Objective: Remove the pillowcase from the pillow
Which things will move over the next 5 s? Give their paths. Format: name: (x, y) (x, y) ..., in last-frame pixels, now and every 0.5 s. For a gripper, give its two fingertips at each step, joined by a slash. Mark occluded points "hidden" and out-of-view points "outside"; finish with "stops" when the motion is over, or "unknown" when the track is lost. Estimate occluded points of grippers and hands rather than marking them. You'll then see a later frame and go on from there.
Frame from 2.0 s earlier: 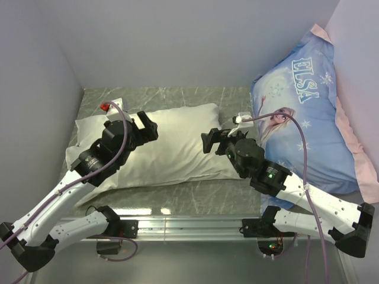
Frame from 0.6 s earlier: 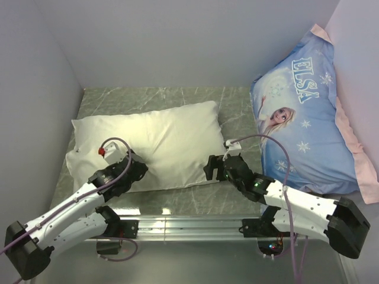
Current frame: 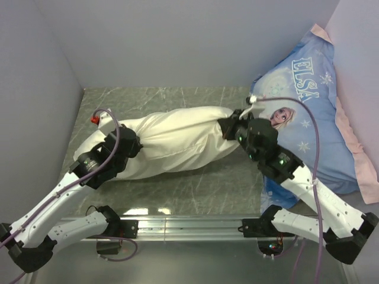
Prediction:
cream pillowcase: (158, 144) (173, 151) (183, 148) (176, 139) (180, 141) (180, 141) (179, 140) (176, 142) (171, 145) (168, 147) (168, 147)
robot's left gripper: (137, 138)/(137, 138) (172, 143)/(172, 143) (184, 125)/(184, 125) (183, 114)/(198, 110) (151, 91)/(169, 85) (145, 107)/(162, 101) (156, 106)/(156, 106) (134, 120)/(134, 120) (160, 129)/(178, 132) (181, 149)/(200, 160) (203, 166)/(219, 180)
robot's right gripper: (220, 119)/(220, 119) (178, 72)/(178, 72) (162, 88)/(162, 88) (178, 93)/(194, 91) (210, 105)/(227, 105) (204, 182)/(217, 179) (204, 175)/(206, 175) (214, 149)/(217, 149) (220, 153)/(230, 155) (221, 167)/(229, 169) (229, 169)/(237, 173)

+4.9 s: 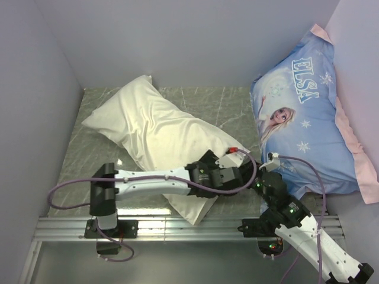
cream pillowcase: (168, 147) (168, 146) (167, 145) (166, 144) (166, 144) (169, 142) (175, 137) (180, 132) (166, 115) (162, 104) (162, 103)
robot's left gripper: (200, 166)/(217, 180) (209, 162)/(211, 164) (195, 145)/(195, 145) (193, 142)/(193, 142) (193, 144)/(193, 144) (195, 145)/(195, 145) (188, 142)/(188, 142) (173, 122)/(194, 125) (154, 128)/(178, 132) (155, 130)/(179, 136) (166, 136)/(166, 136)
robot's right gripper: (229, 167)/(237, 171) (230, 170)/(238, 174) (223, 171)/(230, 172) (205, 170)/(213, 171) (204, 178)/(214, 182) (198, 174)/(208, 177) (204, 165)/(204, 165) (204, 136)/(204, 136) (180, 105)/(181, 105) (178, 88)/(178, 88) (179, 88)/(179, 88)

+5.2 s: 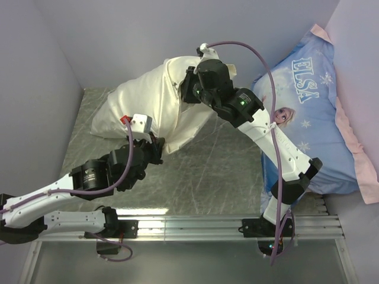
cream pillowcase: (162, 103) (175, 108) (203, 107) (210, 107) (211, 109) (204, 105) (203, 101) (205, 104) stops
white pillow: hidden (173, 104) (202, 104) (207, 105) (206, 106) (200, 101) (198, 97) (201, 100) (202, 102) stops
robot's left gripper: (164, 139)/(164, 139) (160, 147)/(160, 147) (152, 134)/(152, 134) (152, 113)/(152, 113) (156, 120)/(168, 117) (126, 117)/(148, 114) (149, 94)/(172, 108) (174, 94)/(191, 116) (183, 93)/(196, 116) (189, 95)/(201, 119) (184, 91)/(197, 113)
robot's right gripper: (179, 89)/(180, 89) (202, 86)/(203, 86) (220, 92)/(221, 92) (232, 97)/(232, 97) (208, 92)/(208, 92) (204, 86)/(204, 86) (202, 81)/(202, 81) (203, 89)/(204, 89) (203, 92)/(204, 92) (202, 93)/(202, 93) (201, 95)/(202, 95)

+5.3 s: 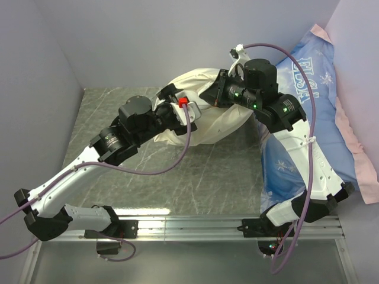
cream pillowcase: (203, 108) (203, 107) (203, 106) (203, 106) (202, 107) (202, 108) (201, 107) (200, 101) (199, 98) (194, 100) (182, 105)
white pillow: (200, 104) (200, 103) (199, 102) (199, 102) (200, 103) (200, 105) (201, 103) (200, 97) (200, 93) (194, 95) (184, 101)
robot's left gripper: (183, 90)/(195, 114) (180, 89)/(193, 114) (185, 93)/(198, 116) (175, 82)/(192, 108) (188, 89)/(201, 112) (190, 90)/(201, 109) (197, 97)/(202, 106) (188, 86)/(189, 87) (186, 82)/(187, 82) (186, 85)/(187, 86) (173, 102)/(174, 103)
robot's right gripper: (201, 96)/(201, 96) (201, 96)/(202, 96) (202, 89)/(202, 89) (199, 90)/(200, 90) (199, 91)/(200, 91) (200, 93)/(200, 93) (201, 95)/(202, 95) (200, 86)/(213, 85) (240, 83)/(256, 83) (235, 86)/(235, 86) (250, 70)/(250, 70)

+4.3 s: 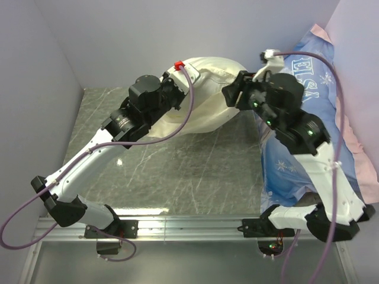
cream pillowcase: (198, 98) (187, 103) (176, 107) (165, 112) (162, 116) (160, 120) (156, 120) (169, 118) (179, 119) (176, 123) (175, 118)
white pillow: (199, 93) (188, 99) (177, 105) (167, 110) (164, 114) (162, 117) (162, 113) (173, 95) (179, 86) (176, 90) (173, 85)
robot's left gripper: (186, 82)/(187, 83) (177, 99)/(178, 100) (173, 104)/(173, 105) (170, 106)/(171, 107) (165, 112)/(166, 113) (166, 116)/(167, 117) (157, 108)/(159, 109) (149, 40)/(150, 40) (149, 56)/(150, 56) (145, 45)/(147, 45) (143, 42)/(145, 42)
robot's right gripper: (224, 88)/(237, 88) (257, 73)/(257, 73) (230, 94)/(230, 94) (219, 104)/(219, 104) (213, 84)/(214, 84) (201, 94)/(201, 94) (196, 117)/(196, 117) (213, 63)/(213, 63) (204, 86)/(206, 87) (215, 82)/(227, 86) (221, 79)/(234, 82)

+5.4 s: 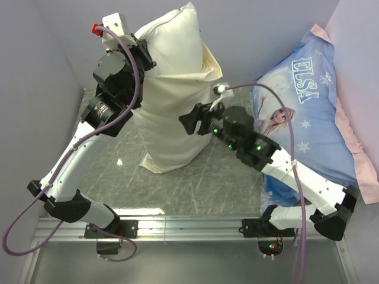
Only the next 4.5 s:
cream pillowcase: (174, 117) (176, 115) (176, 115) (176, 122) (177, 130) (176, 128) (171, 124) (173, 128) (174, 130) (175, 131)
white pillow: (172, 83) (174, 81) (174, 81) (175, 82) (176, 84) (174, 83) (164, 82) (163, 90) (163, 94) (164, 95)
robot's left gripper: (142, 41)/(144, 41) (144, 41)/(145, 40) (146, 40)/(148, 40) (149, 39)/(150, 38) (152, 39)/(154, 38) (158, 33)/(159, 33) (124, 36)/(124, 37) (129, 51)/(129, 52) stops
robot's right gripper: (179, 117)/(194, 113) (152, 127)/(170, 118) (159, 112)/(159, 112) (156, 137)/(156, 137) (161, 152)/(161, 152) (156, 146)/(166, 139) (205, 103)/(216, 100) (212, 83)/(216, 87) (209, 97)/(211, 100) (206, 99)/(206, 99)

